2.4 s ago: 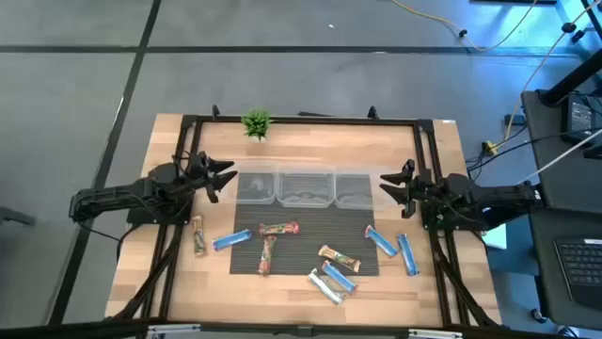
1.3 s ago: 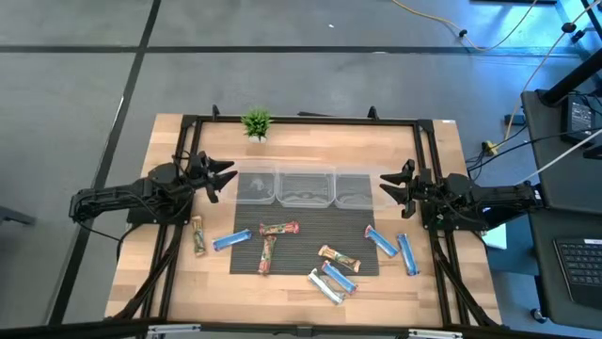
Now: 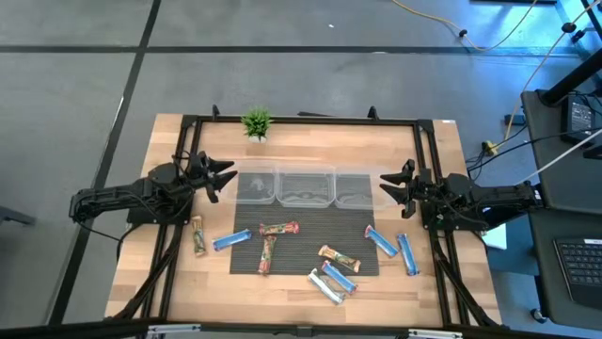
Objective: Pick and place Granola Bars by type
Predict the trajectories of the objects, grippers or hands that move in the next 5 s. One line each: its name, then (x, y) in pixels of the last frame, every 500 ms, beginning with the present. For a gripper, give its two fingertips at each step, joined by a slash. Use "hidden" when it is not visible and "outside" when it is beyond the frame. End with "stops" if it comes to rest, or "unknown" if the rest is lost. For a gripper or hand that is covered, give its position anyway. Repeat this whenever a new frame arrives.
blue granola bar: (407, 254) (407, 254) (407, 254) (407, 254) (407, 254) (407, 254) (407, 254) (407, 254) (407, 254) (407, 255) (394, 236)
robot's right gripper: (379, 185)/(380, 177) (381, 177)/(383, 170) (390, 147)/(395, 138) (379, 190)/(383, 182) (382, 231)/(387, 223) (383, 235)/(390, 228) (387, 240)/(400, 230) (398, 243)/(414, 238) (395, 246)/(410, 242) (398, 246)/(404, 244) (394, 253)/(399, 251)

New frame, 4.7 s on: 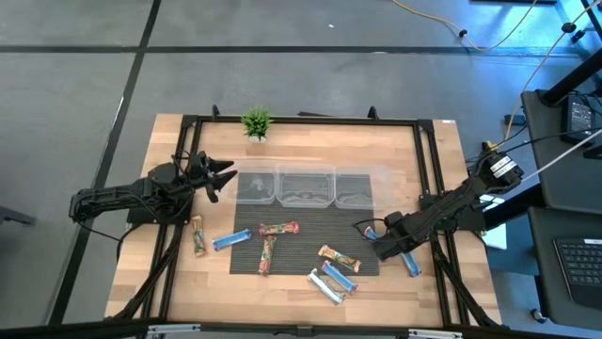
blue granola bar: (407, 256) (385, 223) (362, 190) (363, 186) (364, 183) (360, 186) (356, 191) stops
robot's right gripper: (400, 247)/(405, 245) (375, 256)/(379, 253) (350, 182)/(352, 178) (367, 158)/(370, 153) (354, 178)/(356, 173) (354, 185)/(356, 180) (354, 188)/(356, 180) (354, 176)/(358, 169) (361, 183)/(367, 175) stops

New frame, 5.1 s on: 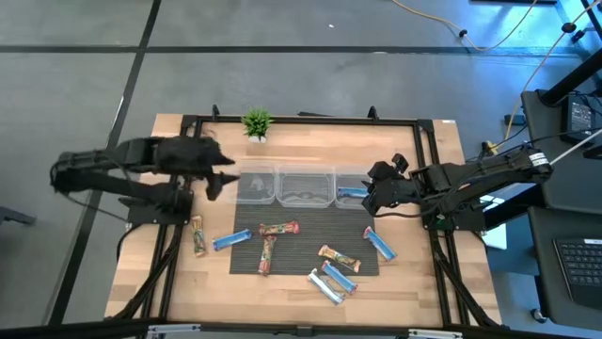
tan granola bar: (198, 235) (198, 235) (198, 235) hidden hidden hidden hidden hidden hidden (250, 179) (249, 185)
robot's left gripper: (235, 167)/(239, 180) (205, 208)/(218, 217) (194, 229)/(210, 231) (194, 237)/(210, 237) (190, 238)/(205, 238) (199, 238)/(206, 238) (196, 217)/(200, 218) (227, 184)/(230, 186) (244, 174)/(246, 177) (247, 182)/(248, 185) (245, 184)/(246, 187)
robot's right gripper: (363, 182)/(368, 174) (361, 181)/(366, 174) (355, 181)/(360, 173) (355, 181)/(360, 173) (354, 181)/(359, 173) (354, 181)/(359, 173) (354, 183)/(359, 175) (351, 184)/(355, 175) (350, 200)/(353, 192) stops

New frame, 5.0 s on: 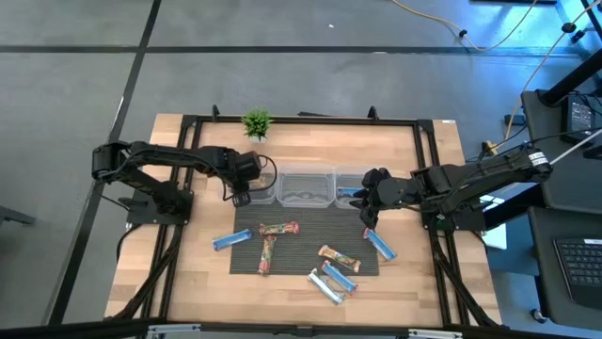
robot's right gripper: (350, 203)/(354, 196) (350, 203)/(354, 196) (370, 218)/(376, 213) (376, 239)/(384, 233) (371, 240)/(382, 230) (370, 245)/(379, 235) (375, 242)/(378, 238) (353, 235)/(355, 231) (310, 181)/(312, 176) (304, 186)/(306, 182) (305, 189)/(306, 185)

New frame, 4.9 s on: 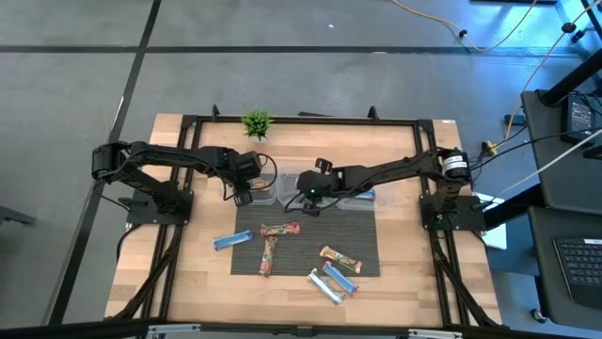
robot's left gripper: (246, 182)/(248, 188) (246, 182)/(248, 188) (246, 182)/(248, 188) (258, 175)/(260, 182) (278, 200)/(276, 208) (286, 223)/(282, 231) (294, 216)/(292, 226) (294, 215)/(294, 229) (287, 218)/(288, 232) (284, 221)/(284, 233) (283, 229)/(282, 234)
robot's right gripper: (305, 189)/(306, 185) (304, 193)/(305, 189) (304, 195)/(306, 187) (307, 190)/(310, 181) (318, 182)/(321, 173) (328, 188)/(331, 179) (345, 192)/(347, 182) stops

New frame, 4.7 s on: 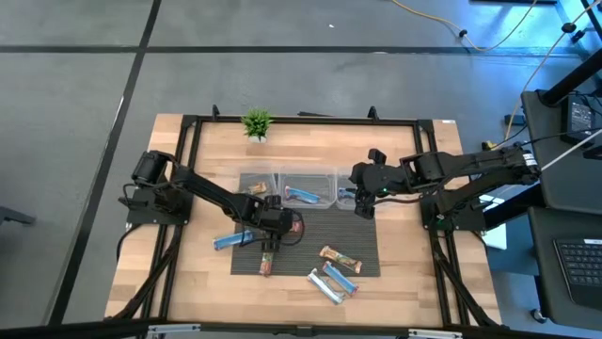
tan granola bar: (250, 191) (248, 202) hidden hidden (248, 205) stops
red and tan granola bar: (282, 228) (281, 229) (287, 217) (297, 199) (304, 189) (304, 189) (307, 188) (310, 188) (313, 189) stops
robot's left gripper: (283, 224)/(283, 233) (282, 229)/(282, 233) (291, 214)/(291, 218) (306, 181)/(307, 185) (305, 187)/(306, 191) (306, 187)/(307, 191) (305, 184)/(306, 188) (304, 182)/(306, 190) (247, 189)/(252, 195) (204, 210)/(211, 215) (199, 199)/(208, 202)

